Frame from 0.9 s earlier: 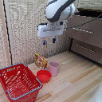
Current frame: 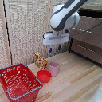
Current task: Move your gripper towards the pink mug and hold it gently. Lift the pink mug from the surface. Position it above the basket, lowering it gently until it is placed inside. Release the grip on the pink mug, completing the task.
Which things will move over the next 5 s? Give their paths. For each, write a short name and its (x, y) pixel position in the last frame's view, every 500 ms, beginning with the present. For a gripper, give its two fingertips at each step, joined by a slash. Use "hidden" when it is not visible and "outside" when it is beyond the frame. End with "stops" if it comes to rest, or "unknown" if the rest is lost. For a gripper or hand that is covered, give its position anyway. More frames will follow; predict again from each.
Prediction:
pink mug: (54, 69) (54, 69) (54, 69) (54, 69) (55, 69) (56, 67) (58, 60) (56, 52) (53, 45) (47, 40) (35, 45)
gripper: (60, 49)/(51, 51) (62, 56)/(53, 58) (63, 63)/(55, 65) (63, 67)/(56, 69) (61, 68)/(59, 68) (60, 66)/(60, 67) (64, 58)/(63, 58) (64, 50)/(64, 50) (59, 44)/(59, 44) (52, 39)/(51, 39) (41, 41)/(40, 41)

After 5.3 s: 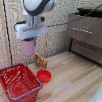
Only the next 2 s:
pink mug: (28, 47) (19, 58) (16, 69) (16, 79) (15, 84)
gripper: (34, 45)/(33, 45) (24, 54)/(23, 54) (20, 65)/(20, 65) (21, 78)/(20, 78) (21, 78)/(16, 80)

